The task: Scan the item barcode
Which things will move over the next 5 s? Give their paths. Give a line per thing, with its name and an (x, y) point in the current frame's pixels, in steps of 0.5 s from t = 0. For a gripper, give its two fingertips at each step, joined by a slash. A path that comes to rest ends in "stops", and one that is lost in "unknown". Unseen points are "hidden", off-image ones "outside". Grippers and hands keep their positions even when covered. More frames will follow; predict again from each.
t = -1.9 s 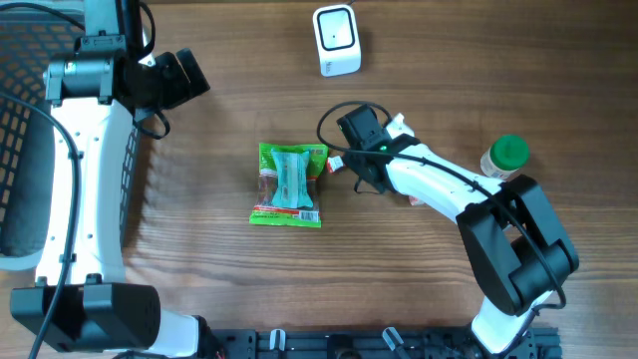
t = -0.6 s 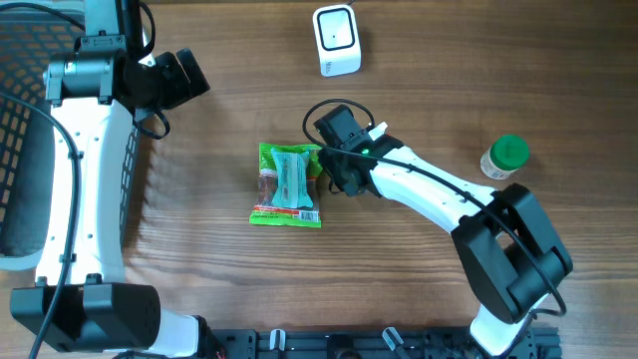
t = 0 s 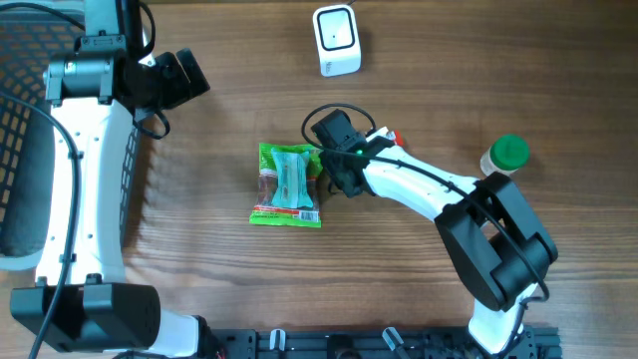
red stick sachet: (371, 155) hidden hidden hidden (369, 170) (370, 168) (380, 151) (380, 103) (378, 12) (367, 22) (360, 35)
robot's right gripper: (338, 166)/(340, 170) (348, 174)/(348, 174) (355, 194)/(355, 194) (362, 203)/(368, 202) (351, 184)/(377, 188) (362, 193)/(363, 193) (382, 171)/(383, 171) (381, 137)/(382, 136) (392, 61)/(393, 61) (389, 39)/(390, 39) (374, 60)/(374, 59)

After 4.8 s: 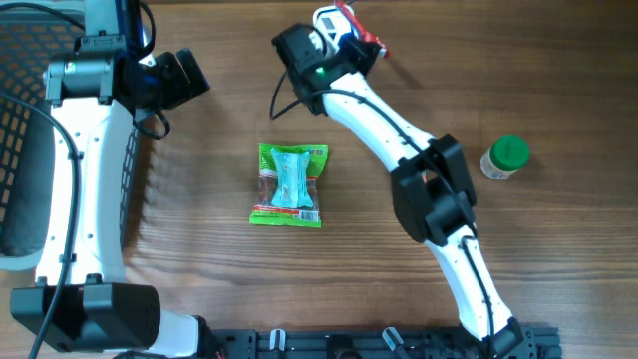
red stick sachet: (361, 28) (359, 45) (356, 52) (352, 55) (354, 57) (353, 62) (354, 58) (361, 56) (360, 59) hidden (471, 104)
robot's right gripper: (376, 49)/(376, 49) (373, 65)/(374, 65) (372, 66)/(372, 65) (367, 70)/(367, 69) (369, 75)/(369, 74) (365, 80)/(366, 79) (361, 84)/(362, 83) (380, 70)/(380, 69) (362, 82)/(362, 81) (357, 61)/(358, 60) (463, 89)/(464, 89)

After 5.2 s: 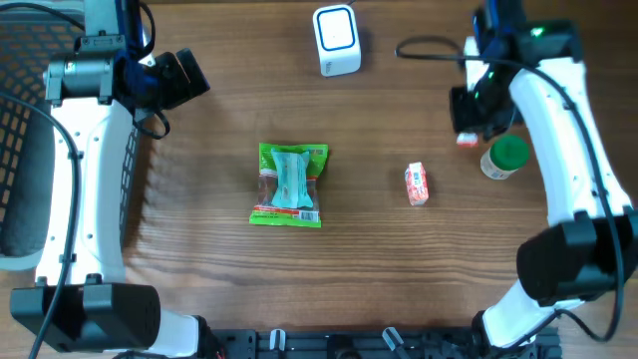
red stick sachet: (471, 104) (470, 126) (469, 148) (469, 171) stops
small pink and red tissue pack: (417, 184) (417, 184) (417, 184) (417, 184) (409, 186) (401, 187) (393, 188) (391, 188) stops
robot's right gripper: (465, 133)/(466, 133) (457, 177)/(478, 177) (442, 172)/(468, 173) (408, 171)/(433, 172) (368, 187)/(389, 186) (393, 171)/(413, 172) (393, 189)/(405, 189) (388, 186)/(402, 187) (387, 181)/(399, 182) (394, 181)/(409, 184) (393, 188)/(402, 190)

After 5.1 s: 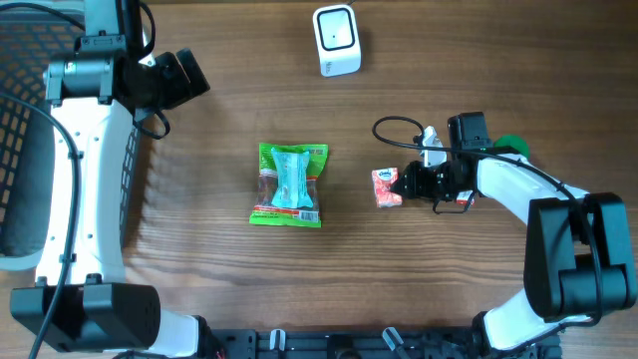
small pink and red tissue pack: (387, 187) (400, 177) (448, 98) (411, 47) hidden hidden hidden (430, 35) (442, 151) (445, 185) (447, 187)
robot's right gripper: (393, 188)/(400, 190) (409, 177)/(410, 177) (457, 99)/(459, 100) (431, 38)/(433, 38) (357, 35)/(358, 34) (350, 33)/(351, 32) (355, 32)/(356, 32) (462, 47)/(464, 47) (441, 156)/(442, 156) (429, 168)/(452, 167) (412, 185)/(421, 186)

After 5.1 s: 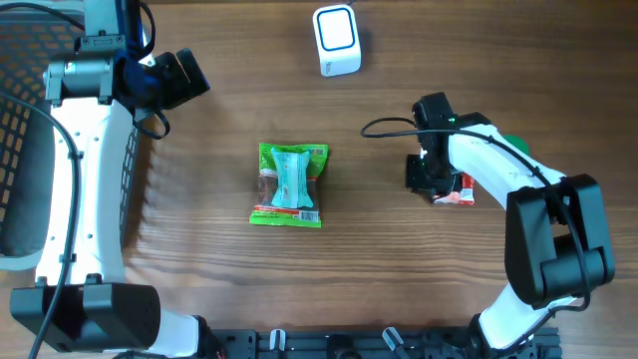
small pink and red tissue pack: (448, 187) (458, 187) (463, 186) (463, 186) (463, 186) (463, 186) (463, 186) (463, 186) (463, 186) (463, 186) hidden
teal pouch: (291, 178) (291, 178) (291, 178) (291, 178) (292, 178) (293, 178) (294, 178) (295, 178) (295, 178) (348, 139) (379, 177)
robot's right gripper: (421, 189)/(430, 189) (389, 165)/(405, 166) (296, 181)/(300, 180) (274, 191)/(276, 191) (262, 180)/(266, 179) (280, 178)/(281, 178) (284, 191)/(291, 189) (287, 160)/(311, 155) (297, 179)/(302, 178) (360, 139)/(362, 139) (382, 181)/(390, 183)

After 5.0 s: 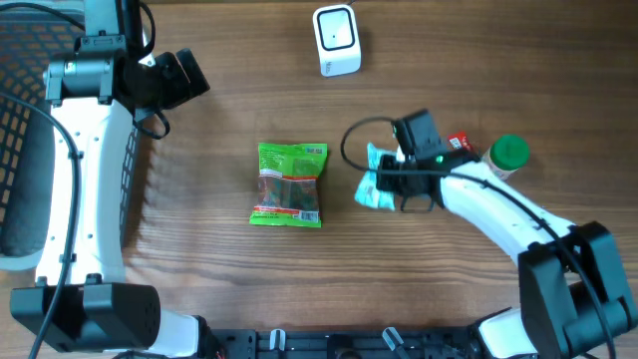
robot's right gripper: (382, 181)/(390, 183) (370, 174)/(387, 176) (378, 183)/(378, 183) (378, 201)/(379, 201) (373, 203)/(374, 203) (376, 207)/(377, 207) (366, 182)/(367, 182) (371, 210)/(371, 210) (358, 206)/(365, 205) (366, 153)/(395, 152) (384, 162)/(407, 165)

